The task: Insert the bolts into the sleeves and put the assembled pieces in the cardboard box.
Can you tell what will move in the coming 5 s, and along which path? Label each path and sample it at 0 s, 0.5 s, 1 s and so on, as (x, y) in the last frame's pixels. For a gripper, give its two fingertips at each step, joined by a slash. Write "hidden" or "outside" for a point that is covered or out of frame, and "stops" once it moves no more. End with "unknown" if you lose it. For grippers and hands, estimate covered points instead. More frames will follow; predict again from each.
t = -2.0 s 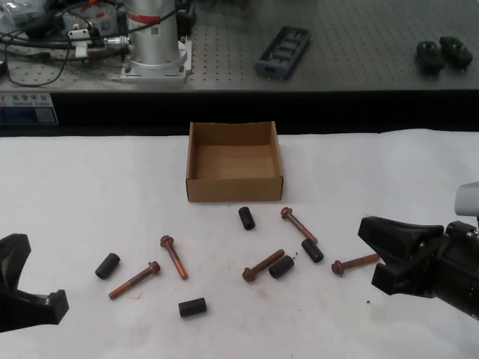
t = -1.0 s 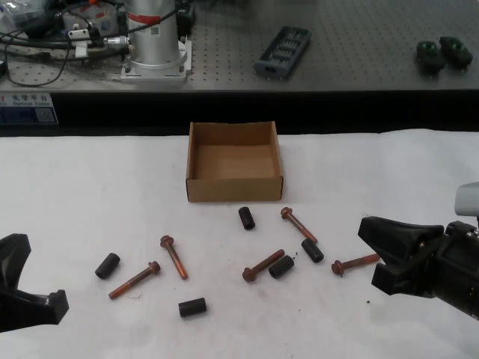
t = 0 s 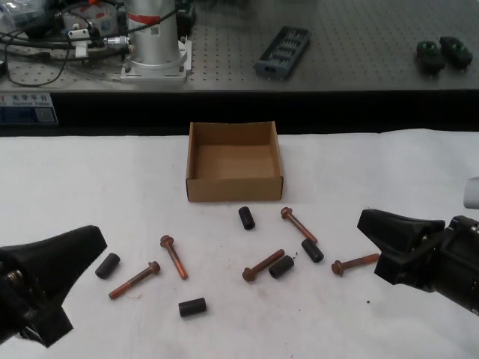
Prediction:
rusty flange bolt: (135, 280) (135, 280) (136, 280) (136, 279) (143, 280) (145, 280) (151, 187) (98, 182) (57, 200) (13, 186) (4, 207)
black cylindrical sleeve: (192, 307) (192, 307) (192, 307) (192, 307) (192, 307) (192, 307) (192, 307) (192, 307) (192, 307) (192, 299) (190, 279)
robot's left gripper: (90, 238)/(91, 238) (129, 264)/(129, 264) (132, 255)/(144, 264) (130, 267)/(144, 281) (140, 279)/(152, 296) (144, 285)/(147, 289) (166, 170)/(171, 173) (89, 172)/(97, 173) (65, 200)/(72, 199) outside/(2, 179) outside
robot's right gripper: (368, 220)/(371, 219) (379, 213)/(382, 213) (345, 222)/(348, 220) (335, 235)/(353, 227) (337, 259)/(355, 251) (339, 259)/(345, 255) (304, 261)/(308, 254) (246, 247)/(251, 230) (215, 299)/(213, 279) (215, 310)/(211, 291) (208, 302)/(205, 282)

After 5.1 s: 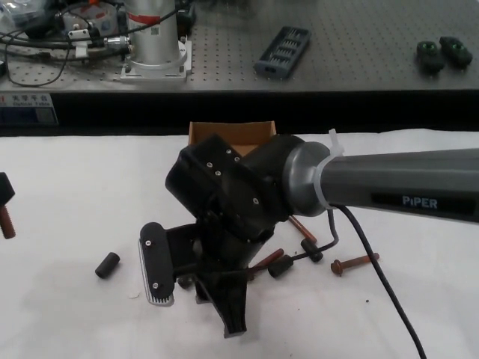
rusty flange bolt: (2, 209) (2, 213) (2, 217) (1, 218) (1, 218) (2, 216) (16, 197) (110, 164) (211, 175) (247, 160) (264, 169)
black cylindrical sleeve: (312, 251) (313, 250) (314, 250) (312, 252) (309, 256) (308, 255) (306, 239) (302, 227) (291, 253) (284, 254) (277, 249)
robot's left gripper: outside outside outside outside outside outside outside/(2, 185) (118, 165)/(123, 164) (228, 194)/(233, 194) (251, 153)/(256, 154) (267, 166)/(272, 168)
robot's right gripper: (206, 299)/(203, 280) (216, 274)/(217, 256) (294, 247)/(299, 232) (308, 241)/(317, 227) (313, 249)/(326, 239) (311, 260)/(318, 255) (294, 244)/(300, 240) (306, 235)/(311, 231) (290, 271)/(292, 267) (284, 275)/(285, 270) (277, 268)/(277, 263)

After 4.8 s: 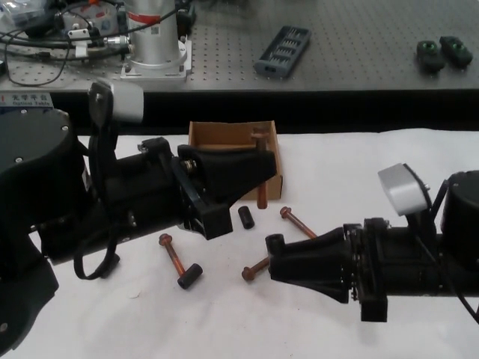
rusty flange bolt: (261, 166) (268, 175) (277, 183) (291, 187) (289, 162) (287, 164) (283, 168) (281, 171) (280, 172) (283, 175) (284, 172)
black cylindrical sleeve: (277, 251) (277, 246) (278, 245) (276, 246) (276, 245) (283, 236) (283, 233) (284, 232) (288, 229) stops
robot's left gripper: (264, 162)/(269, 164) (272, 172)/(276, 175) (275, 177)/(279, 179) (298, 186)/(302, 189) (293, 159)/(298, 161) (291, 158)/(295, 160) (282, 161)/(286, 163) (285, 170)/(289, 171) (285, 171)/(289, 173) (286, 169)/(290, 171) (291, 174)/(295, 176)
robot's right gripper: (277, 266)/(278, 261) (278, 268)/(277, 263) (279, 262)/(277, 257) (276, 266)/(275, 261) (276, 267)/(275, 261) (284, 254)/(283, 249) (284, 251)/(283, 245) (284, 251)/(283, 245) (289, 246)/(288, 241) (291, 243)/(290, 238) (291, 240)/(290, 235)

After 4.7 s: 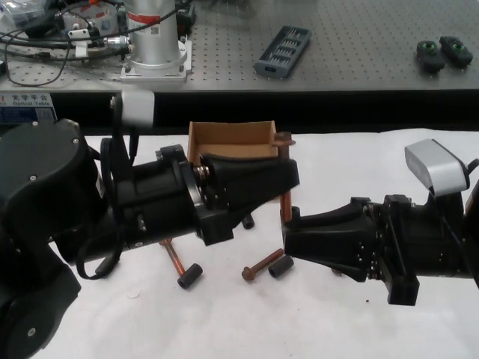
rusty flange bolt: (284, 177) (283, 169) (282, 162) (283, 168) (283, 176) (283, 174) (281, 171) (280, 169) (278, 168) (281, 179) (279, 196)
black cylindrical sleeve: (291, 223) (286, 227) (281, 232) (280, 233) (280, 235) (281, 233) (284, 229) (287, 225) (287, 224) (284, 224) (282, 226)
robot's left gripper: (290, 171)/(294, 173) (288, 168)/(292, 170) (286, 155)/(290, 157) (286, 161)/(290, 163) (287, 173)/(291, 175) (288, 168)/(291, 169) (287, 166)/(291, 168) (286, 165)/(291, 166) (284, 165)/(288, 167) (287, 174)/(291, 176) (283, 194)/(287, 197)
robot's right gripper: (291, 242)/(290, 236) (291, 240)/(290, 235) (284, 248)/(283, 242) (281, 252)/(280, 246) (281, 253)/(280, 247) (281, 252)/(280, 247) (281, 252)/(280, 246) (284, 245)/(283, 239) (287, 242)/(286, 236) (284, 242)/(283, 236) (282, 242)/(281, 236)

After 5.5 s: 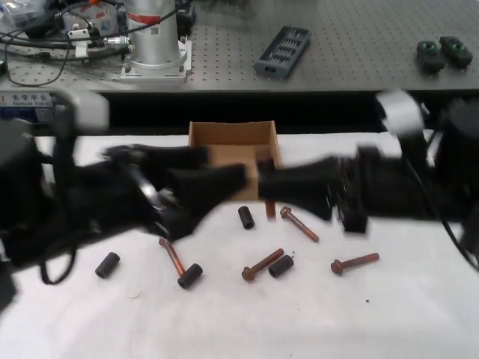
rusty flange bolt: (266, 183) (242, 108) (244, 117) (234, 151) (221, 177) (213, 183) stops
rusty flange bolt: (174, 257) (174, 257) (174, 257) (174, 257) (174, 257) (174, 257) (174, 257) (174, 257) (174, 257) (173, 211) (171, 155)
black cylindrical sleeve: (266, 175) (240, 99) (242, 109) (231, 145) (217, 175) (210, 182) hidden hidden hidden hidden (210, 182)
robot's left gripper: (212, 161)/(240, 174) (116, 188)/(152, 198) (114, 219)/(144, 224) (114, 220)/(144, 224) (98, 220)/(129, 216) (137, 209)/(163, 193) (184, 217)/(209, 201) (167, 248)/(190, 236) (162, 258)/(185, 247) (166, 259)/(172, 256) (180, 156)/(187, 154)
robot's right gripper: (267, 190)/(268, 186) (230, 108)/(233, 107) (246, 109)/(251, 110) (230, 148)/(243, 149) (252, 144)/(271, 143) (303, 140)/(322, 136) (377, 216)/(397, 214) (393, 301)/(413, 300) (389, 298)/(408, 299) (391, 292)/(410, 293) (339, 247)/(355, 249)

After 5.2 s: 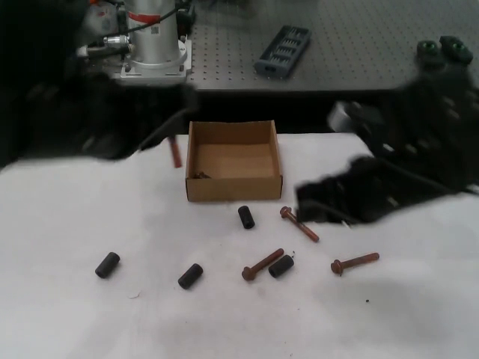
rusty flange bolt: (171, 132) (132, 200) (122, 204) (117, 194) (150, 182) (193, 151) (253, 94) (257, 102) (260, 111) stops
black cylindrical sleeve: (246, 218) (246, 218) (247, 218) (254, 208) (265, 183) (277, 167) (291, 165) (279, 168) (267, 171) (267, 166) (268, 162)
robot's left gripper: (165, 130)/(172, 128) (130, 209)/(136, 208) (126, 191)/(132, 191) (97, 197)/(102, 196) (90, 196)/(96, 195) (205, 146)/(209, 145) (256, 90)/(259, 89) (266, 102)/(269, 101) (265, 105)/(268, 105) stops
robot's right gripper: (306, 220)/(322, 221) (278, 203)/(292, 202) (234, 209)/(252, 204) (246, 221)/(261, 215) (255, 224)/(261, 221) (287, 177)/(291, 175) (292, 175)/(294, 172) (277, 174)/(279, 171) (265, 182)/(267, 179) (266, 173)/(268, 169) (268, 170)/(270, 166)

